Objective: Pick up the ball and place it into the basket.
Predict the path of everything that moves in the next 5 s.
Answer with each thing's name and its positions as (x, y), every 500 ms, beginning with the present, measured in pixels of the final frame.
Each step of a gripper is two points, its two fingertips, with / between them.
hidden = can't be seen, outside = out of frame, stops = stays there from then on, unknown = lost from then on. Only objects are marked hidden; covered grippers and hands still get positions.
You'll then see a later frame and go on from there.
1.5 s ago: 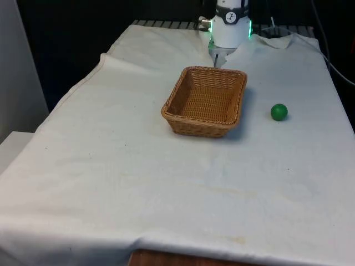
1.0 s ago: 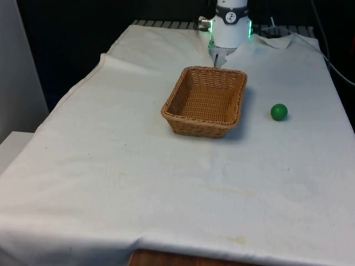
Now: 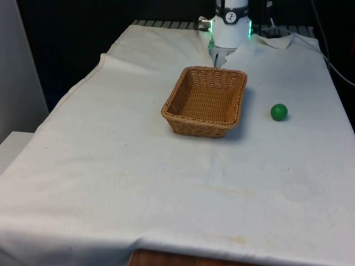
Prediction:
green ball: (279, 112) (279, 112) (279, 112) (279, 112) (279, 112) (279, 112) (279, 112) (279, 112) (281, 112) (286, 112) (289, 103)
black two-finger gripper: (222, 16)/(265, 18) (231, 28)/(272, 30) (240, 40)/(280, 42) (248, 55)/(287, 57) (255, 72)/(294, 73) (259, 84)/(297, 85) (263, 95)/(301, 97) (266, 106)/(303, 107) (270, 113)/(301, 115) (276, 115)/(297, 116) (279, 106)/(299, 107)

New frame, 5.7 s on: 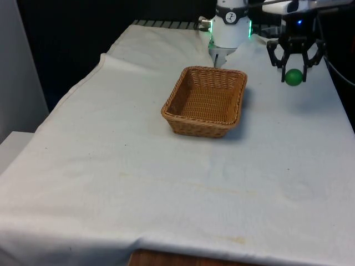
green ball: (293, 77) (286, 65) (275, 57) (259, 52) (244, 47) (233, 51) (225, 61) (219, 74) (220, 85) (224, 86) (227, 85)
black two-finger gripper: (283, 81)/(304, 81) (275, 70)/(296, 70) (265, 61)/(286, 62) (249, 56)/(270, 57) (233, 51)/(254, 52) (222, 55)/(242, 56) (215, 65)/(234, 66) (210, 77)/(228, 78) (204, 79)/(229, 82) (203, 74)/(233, 77) (203, 65)/(238, 68)

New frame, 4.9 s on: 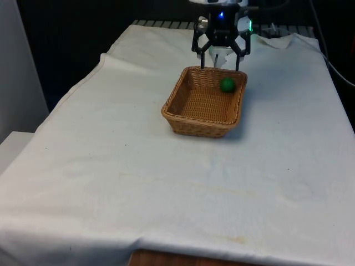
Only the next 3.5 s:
black two-finger gripper: (202, 68)/(237, 71) (205, 58)/(242, 59) (205, 53)/(244, 54) (204, 46)/(245, 47) (205, 34)/(247, 35) (206, 21)/(248, 22) (207, 4)/(250, 5) outside

